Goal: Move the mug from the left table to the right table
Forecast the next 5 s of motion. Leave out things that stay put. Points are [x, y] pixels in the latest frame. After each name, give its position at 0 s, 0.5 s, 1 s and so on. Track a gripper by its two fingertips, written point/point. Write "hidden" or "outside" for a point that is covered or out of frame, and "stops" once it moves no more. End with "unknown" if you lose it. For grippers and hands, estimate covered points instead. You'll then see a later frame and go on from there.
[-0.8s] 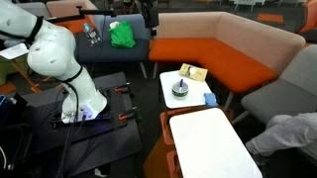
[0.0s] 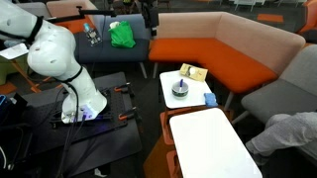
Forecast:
gripper: [155, 35]/[148, 28] [159, 38]/[152, 30] [174, 64]/[169, 53] [187, 83]/[183, 72] [187, 93]/[185, 82] [186, 96]/[183, 86] [184, 100]/[181, 90] [183, 98]/[182, 94] [184, 98]/[183, 96] [191, 96]/[191, 94] [198, 100]/[197, 98]

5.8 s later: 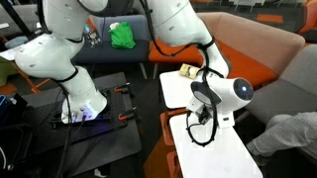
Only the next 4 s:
gripper: [200, 118]/[201, 116] [198, 127]/[199, 126] [192, 131]/[194, 130] [187, 133]/[189, 132] [189, 132]/[190, 131] [186, 132]/[188, 130] [187, 132]/[189, 131] [187, 134]/[195, 129] [190, 132]/[203, 121]

